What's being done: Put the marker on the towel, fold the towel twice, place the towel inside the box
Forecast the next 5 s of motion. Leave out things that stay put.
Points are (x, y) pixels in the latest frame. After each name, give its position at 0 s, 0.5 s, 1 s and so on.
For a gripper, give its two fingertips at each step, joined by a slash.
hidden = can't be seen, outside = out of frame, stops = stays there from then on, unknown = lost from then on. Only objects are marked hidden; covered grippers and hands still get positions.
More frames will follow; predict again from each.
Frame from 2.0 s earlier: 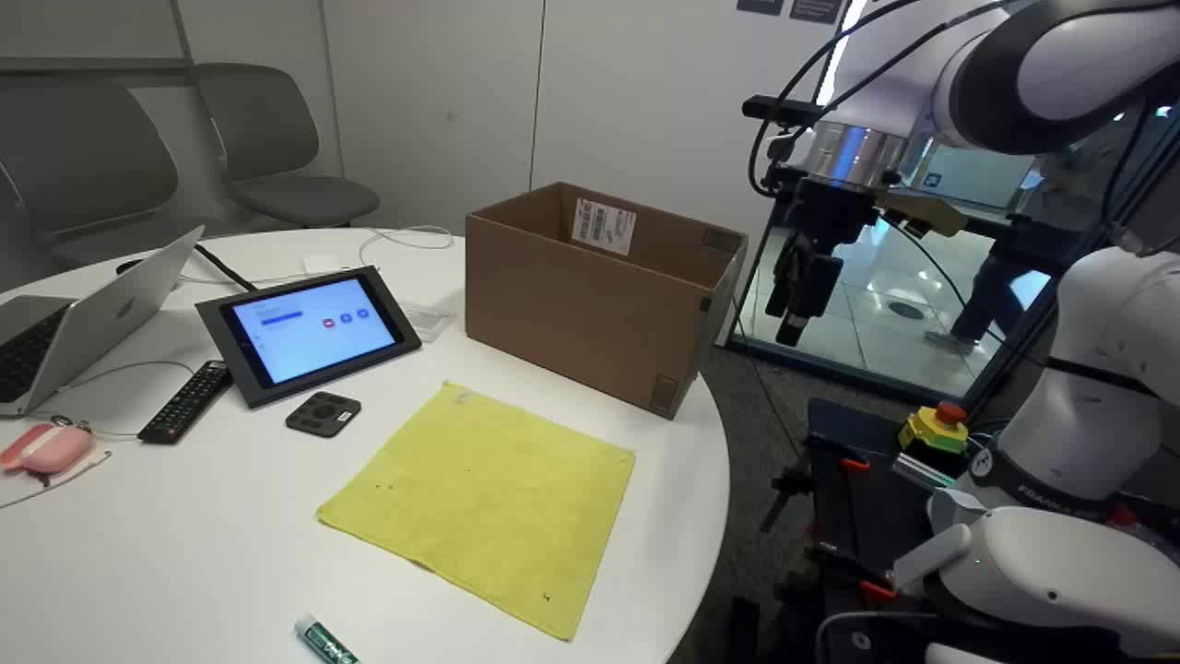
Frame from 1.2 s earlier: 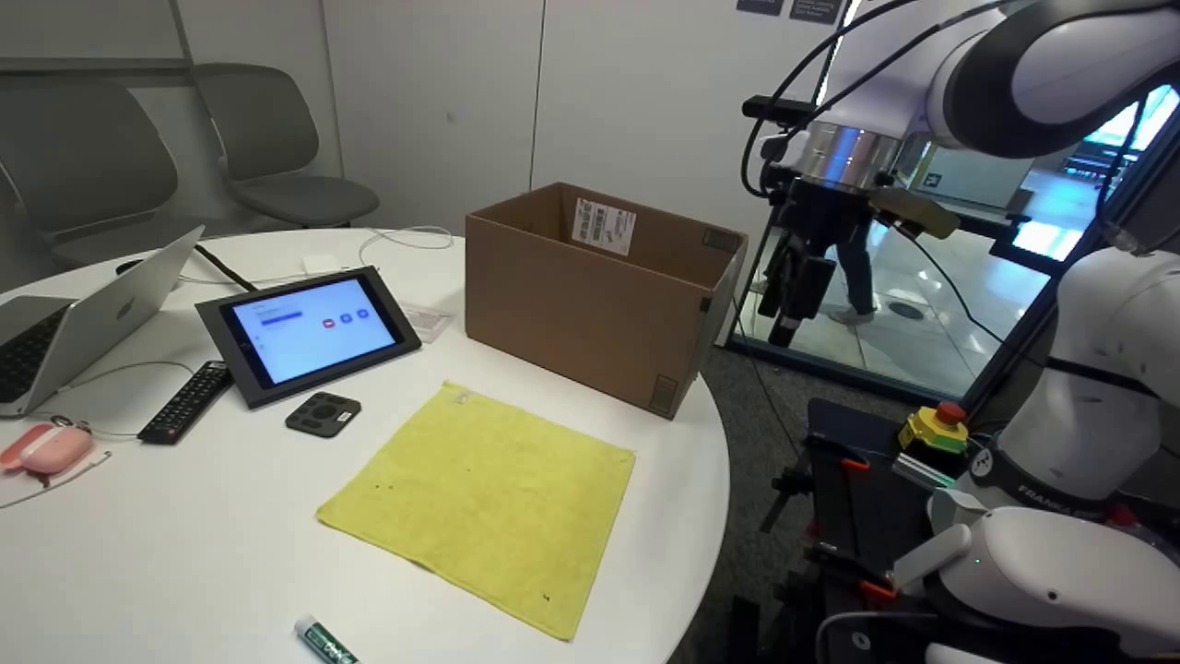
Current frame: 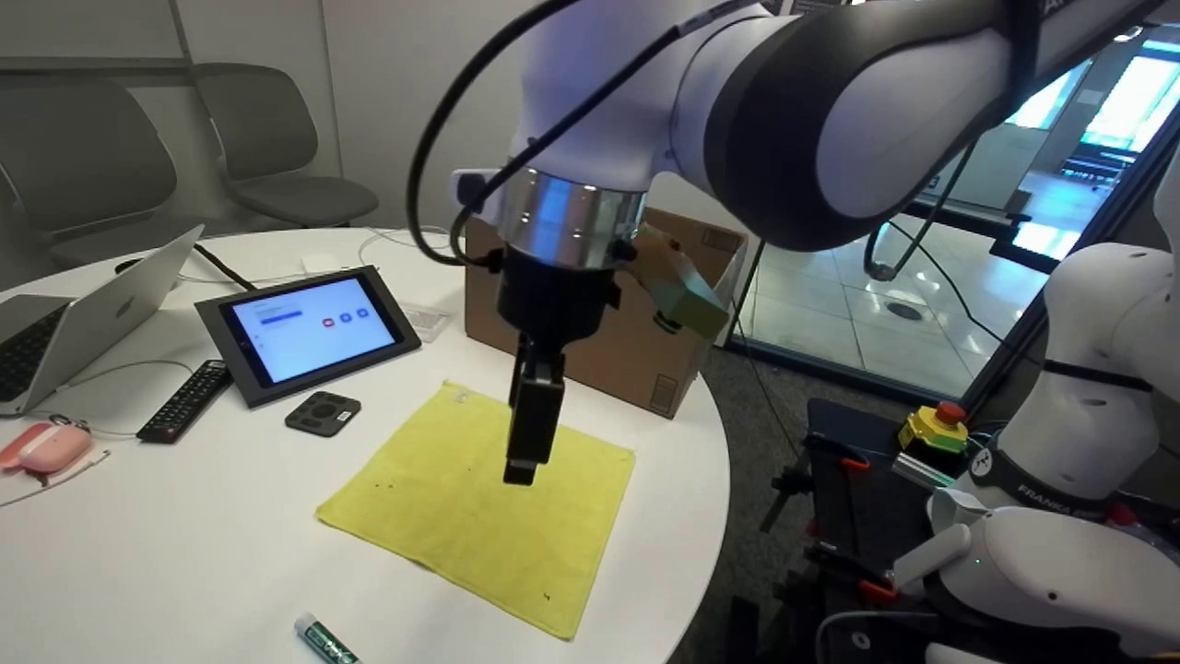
green and white marker: (341, 653) (341, 653) (341, 653) (341, 653) (341, 653) (341, 653) hidden hidden (295, 582) (354, 507) (434, 489)
gripper: (523, 403)/(519, 473) (415, 514)/(396, 617) (368, 543)/(338, 634) (362, 554)/(330, 637) (362, 583)/outside (361, 616)/outside (342, 660)/outside (340, 662)/outside (313, 573)/(306, 588) (371, 505)/(365, 515) (449, 491)/(443, 499)

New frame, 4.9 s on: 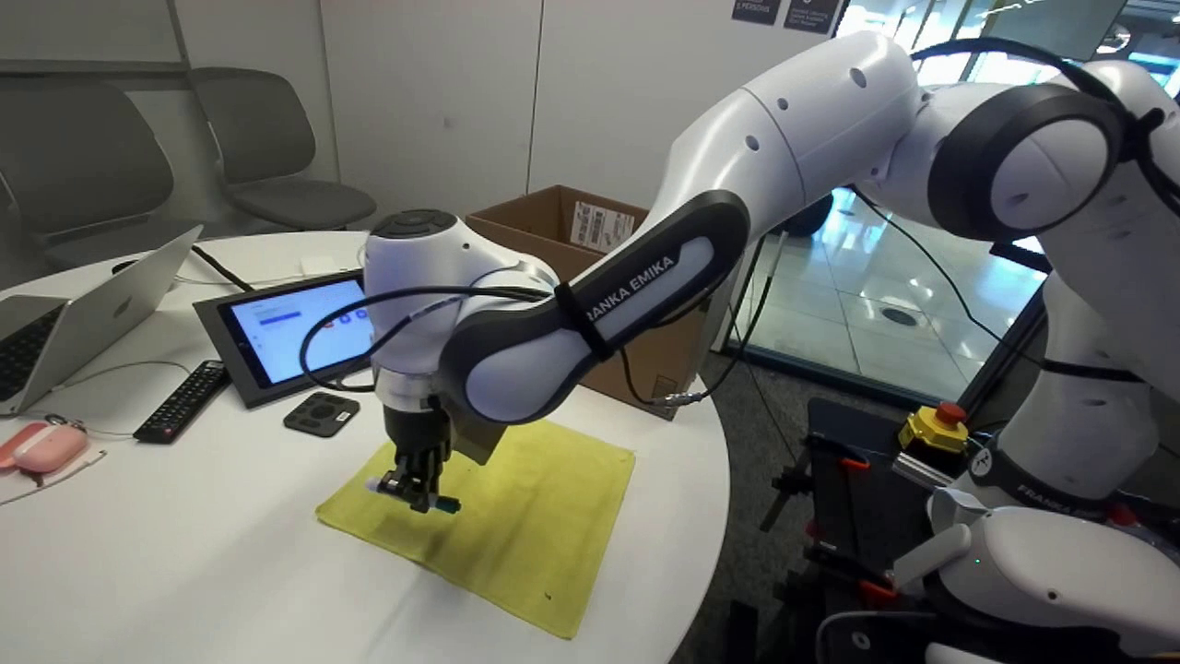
green and white marker: (413, 494) (491, 475) (499, 476) stops
gripper: (428, 496)/(421, 505) (502, 478)/(496, 485) (514, 483)/(508, 490) (527, 473)/(506, 497) (551, 448)/(516, 485) (600, 444)/(564, 475) (625, 449)/(586, 476) (626, 439)/(587, 463) (624, 458)/(587, 483) (620, 464)/(588, 487) (596, 478)/(585, 488)

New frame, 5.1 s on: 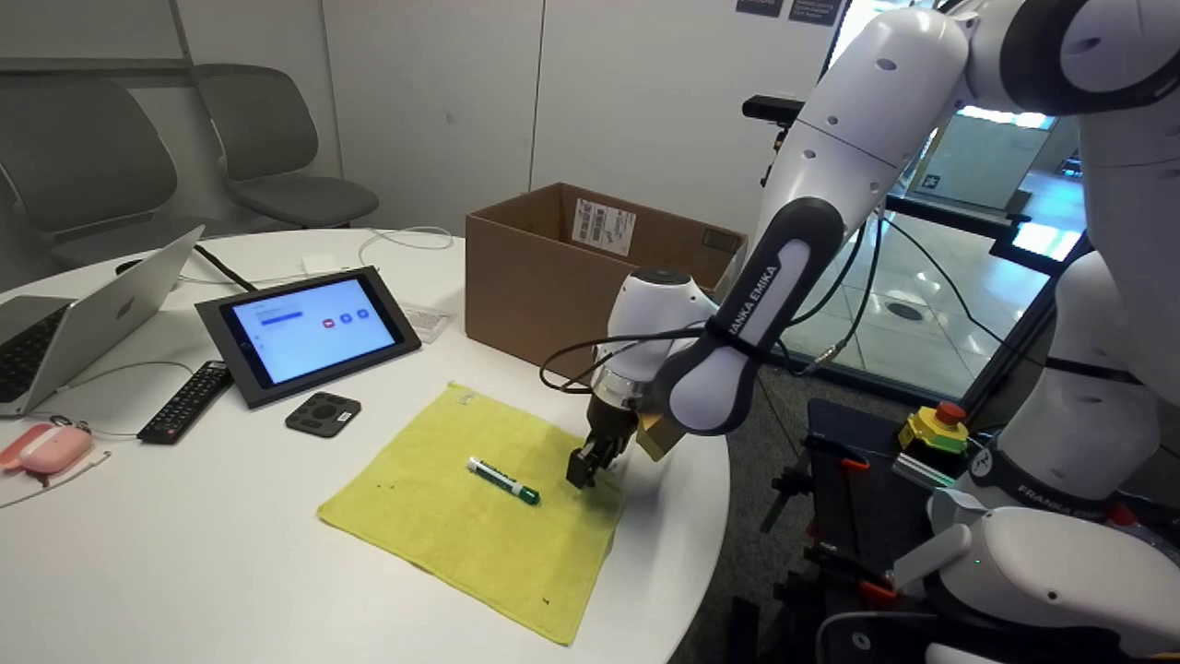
yellow towel: (487, 507) (484, 508) (476, 513) (464, 542) (460, 563) (460, 563) (461, 562) (461, 559) stops
gripper: (593, 480)/(585, 487) (580, 484)/(578, 486) (553, 490)/(552, 494) (497, 571)/(496, 576) (482, 626)/(482, 646) (462, 604)/outside (517, 588)/(568, 645) (565, 581)/(627, 613) (568, 577)/(630, 605) (565, 572)/(623, 603) (580, 579)/(603, 594)

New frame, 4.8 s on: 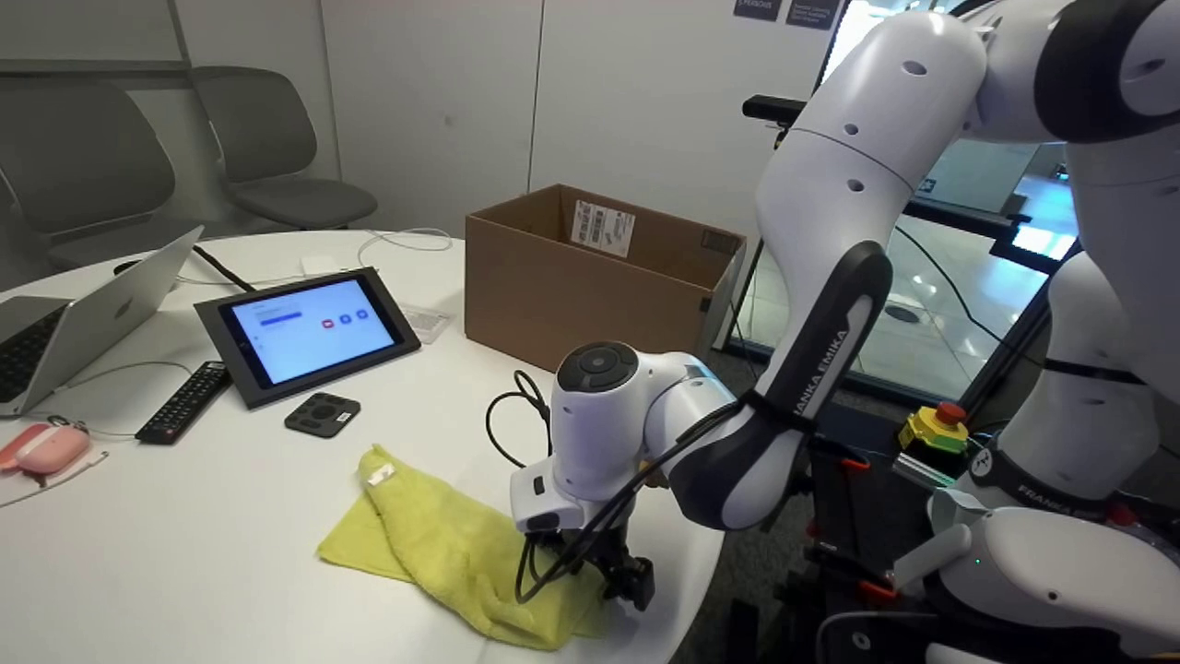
yellow towel: (465, 553) (472, 552) (501, 546) (501, 536) (492, 527) (464, 529) (456, 549) stops
gripper: (573, 577)/(610, 600) (592, 575)/(595, 577) (622, 551)/(622, 551) (630, 517)/(630, 517) (585, 475)/(585, 475) (518, 473)/(518, 473) (478, 555)/(480, 561) (434, 489)/(435, 534) (442, 402)/(417, 451) (452, 463)/(434, 522) (476, 499)/(481, 563)

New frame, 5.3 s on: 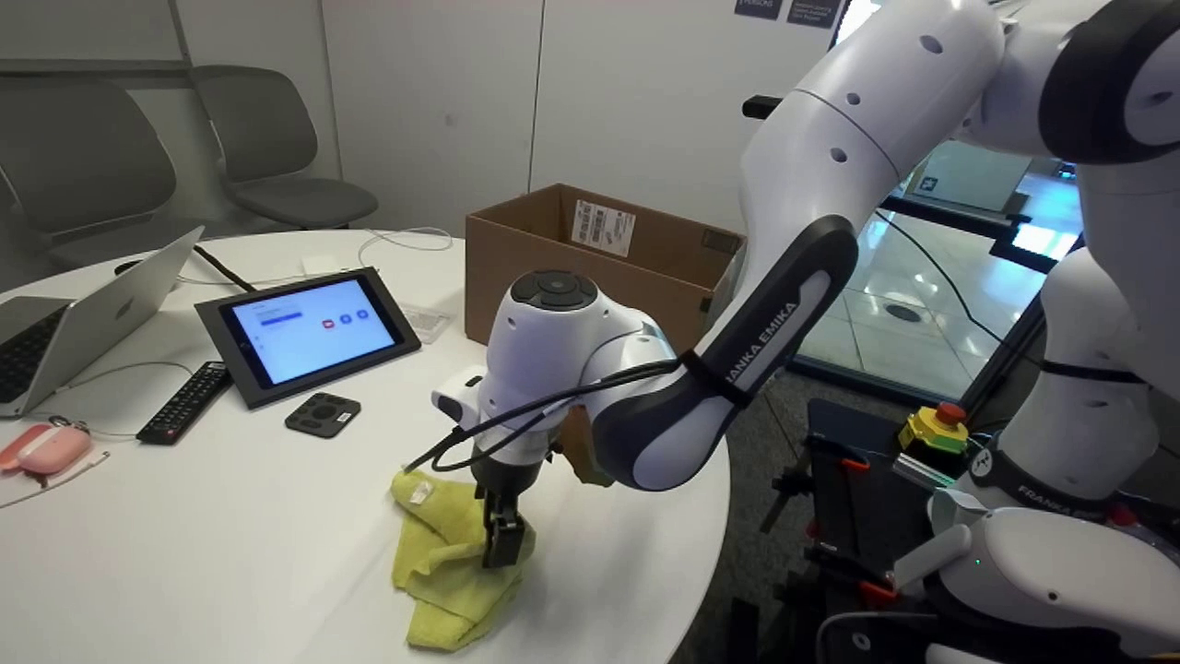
yellow towel: (459, 557) (457, 552) (455, 542) (455, 534) (446, 522) (439, 456) (454, 334) (503, 219) (560, 186) (594, 211) (614, 225)
gripper: (481, 498)/(491, 561) (479, 511)/(487, 573) (480, 519)/(484, 578) (478, 528)/(477, 555) (468, 517)/(468, 517) (461, 454)/(461, 454) (475, 344)/(475, 344) (519, 231)/(519, 231) (573, 196)/(573, 196) (612, 213)/(612, 213) (627, 243)/(627, 243)

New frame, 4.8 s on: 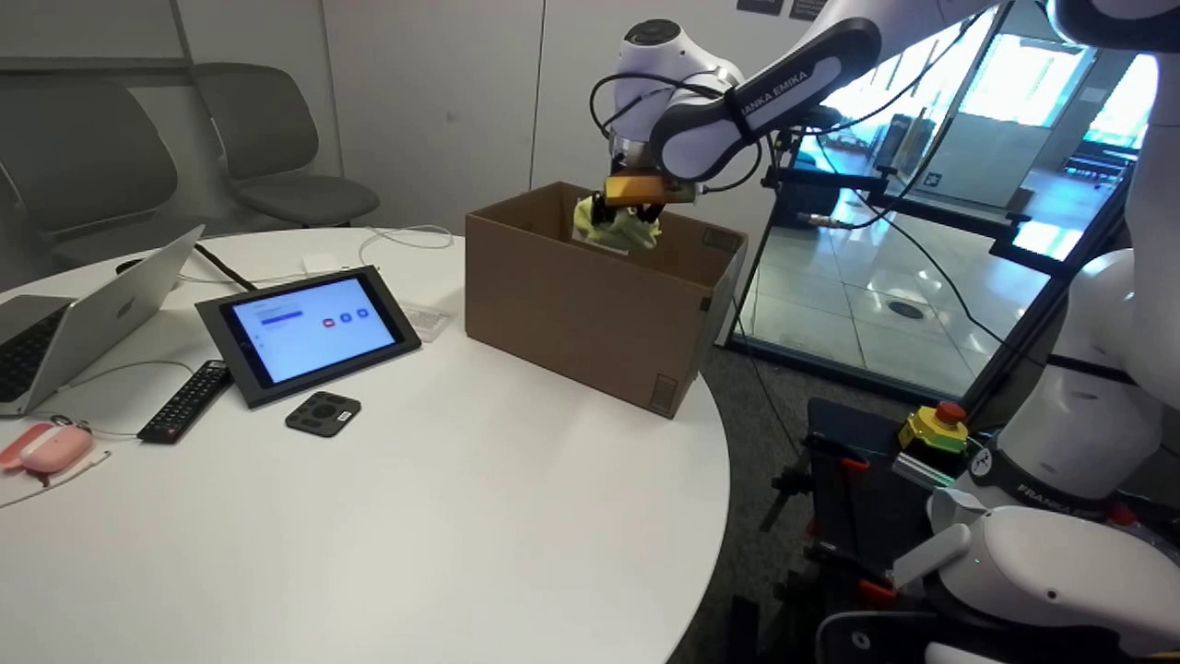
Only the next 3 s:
gripper: (624, 232)/(624, 232) (625, 254)/(625, 254) (633, 258)/(608, 257) (630, 234)/(585, 235) (606, 176)/(556, 178) (589, 141)/(538, 148) (630, 144)/(591, 150)

